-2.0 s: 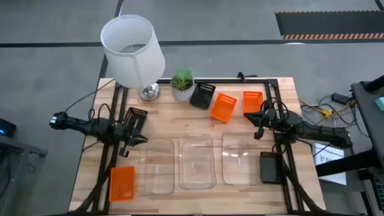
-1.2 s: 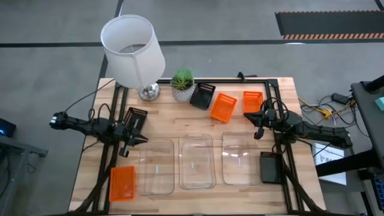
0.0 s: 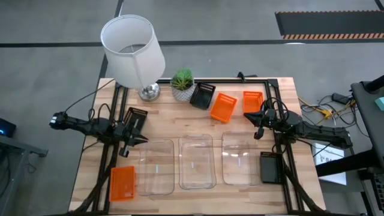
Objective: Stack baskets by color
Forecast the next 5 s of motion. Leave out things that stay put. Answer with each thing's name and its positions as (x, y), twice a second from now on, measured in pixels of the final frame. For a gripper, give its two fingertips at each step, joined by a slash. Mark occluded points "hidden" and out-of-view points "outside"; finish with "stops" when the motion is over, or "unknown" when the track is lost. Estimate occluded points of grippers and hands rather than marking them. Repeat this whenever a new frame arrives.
robot's left gripper: (149, 141)/(148, 142) (149, 141)/(148, 142) (143, 135)/(143, 136) (135, 130)/(135, 131) (126, 122)/(127, 123) (133, 109)/(134, 110) stops
robot's right gripper: (242, 116)/(242, 116) (242, 116)/(242, 116) (242, 116)/(242, 116) (245, 111)/(245, 111) (245, 102)/(245, 102) (228, 97)/(228, 97) (213, 98)/(213, 98) (206, 101)/(207, 98) (201, 108)/(204, 99) (196, 107)/(198, 100) (195, 109)/(197, 102)

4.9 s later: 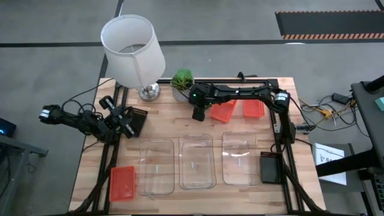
black plastic basket: (203, 96) (203, 96) (203, 96) (203, 96) (203, 96) (204, 95) (209, 89) (229, 104) (244, 138) (271, 164) (274, 164)
robot's right gripper: (194, 108)/(197, 101) (196, 110)/(198, 103) (197, 110)/(198, 103) (197, 109)/(197, 100) (196, 107)/(197, 101) (198, 103)/(198, 103) (205, 99)/(205, 99) (228, 119)/(228, 119) (250, 156)/(250, 156) (272, 180)/(272, 180) (273, 180)/(273, 180)

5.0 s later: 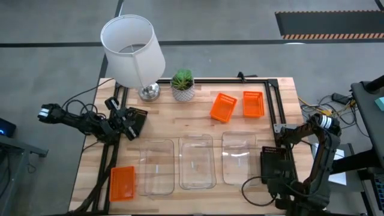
robot's left gripper: (141, 112)/(142, 113) (141, 112)/(142, 113) (141, 112)/(142, 113) (141, 112)/(142, 113) (141, 112)/(142, 113) (143, 113)/(144, 114) (143, 113)/(143, 114) (143, 115)/(144, 116) (156, 121)/(156, 122) (181, 133)/(181, 134) (195, 139)/(195, 140)
robot's right gripper: (273, 180)/(273, 180) (273, 181)/(273, 181) (273, 182)/(273, 180) (276, 184)/(276, 180) (274, 183)/(274, 182) (273, 176)/(273, 176) (268, 183)/(268, 183) (270, 186)/(270, 186) (251, 162)/(251, 162) (236, 149)/(236, 149) (215, 149)/(215, 149)

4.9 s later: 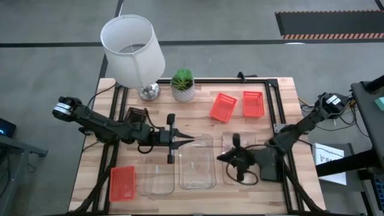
clear plastic container: (197, 162) (197, 162) (197, 162) (197, 162) (197, 162) (197, 162) (197, 162) (198, 161) (200, 158) (200, 154) (200, 147)
robot's left gripper: (194, 138)/(194, 139) (200, 142)/(200, 143) (211, 153)/(211, 153) (212, 180)/(212, 181) (203, 183)/(204, 186) (201, 183)/(202, 191) (203, 186)/(204, 191) (204, 189)/(204, 189) (202, 182)/(202, 182) (203, 176)/(203, 176) (202, 170)/(202, 170)
robot's right gripper: (217, 157)/(217, 157) (221, 129)/(221, 129) (235, 121)/(235, 121) (244, 117)/(244, 117) (242, 118)/(242, 118) stops

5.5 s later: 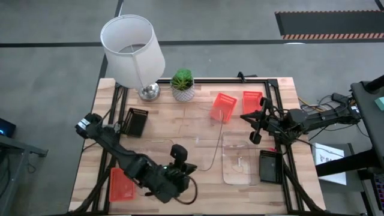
clear plastic container: (200, 136) (183, 154) (166, 158) (158, 156) (157, 157) (156, 158) (158, 166) (157, 162) (156, 159) stops
clear plastic container: (157, 167) (157, 167) (157, 167) (157, 167) (157, 167) (157, 166) (157, 167) (157, 164) (156, 160) stops
robot's left gripper: (196, 168)/(196, 168) (180, 195)/(180, 195) (165, 187)/(165, 187) (159, 182)/(159, 182) (159, 186)/(159, 186) (160, 188)/(160, 188) (160, 189)/(160, 189) (160, 185)/(160, 185) (161, 184)/(161, 184) (160, 182)/(161, 186) (173, 177)/(173, 180)

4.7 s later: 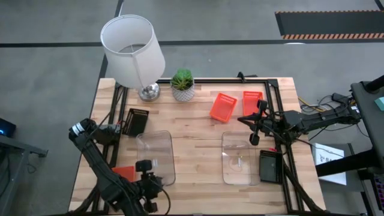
robot's left gripper: (163, 179)/(164, 184) (173, 173)/(173, 173) (162, 160)/(162, 160) (156, 141)/(156, 141) (133, 133)/(133, 133) (139, 136)/(139, 136) (133, 138)/(133, 138) (130, 137)/(131, 140) (136, 134)/(136, 140) stops

